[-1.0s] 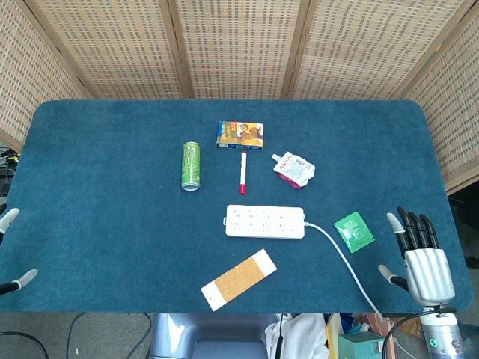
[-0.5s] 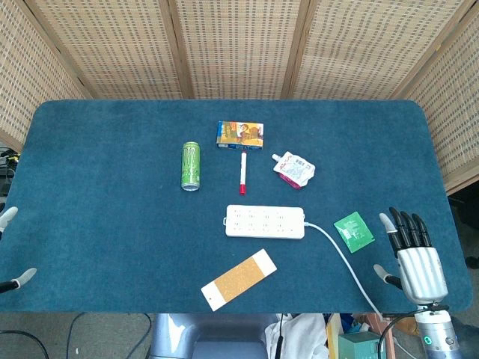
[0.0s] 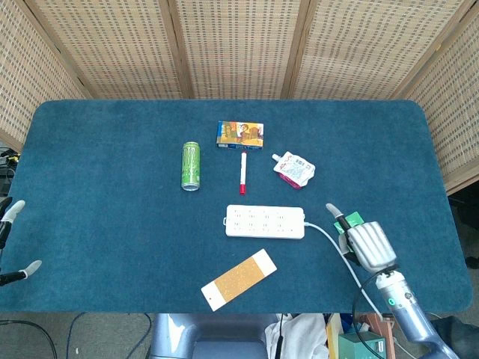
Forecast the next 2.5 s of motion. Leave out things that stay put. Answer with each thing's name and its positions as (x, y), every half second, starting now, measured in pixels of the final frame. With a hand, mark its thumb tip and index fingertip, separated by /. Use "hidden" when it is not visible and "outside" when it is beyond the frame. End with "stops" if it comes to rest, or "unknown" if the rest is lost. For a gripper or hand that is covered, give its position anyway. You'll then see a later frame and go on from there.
right robot hand: (341, 236)/(328, 205) (313, 231)/(298, 215) (306, 232)/(291, 219) (305, 234)/(291, 222) (304, 230)/(290, 219) (304, 218)/(287, 205)

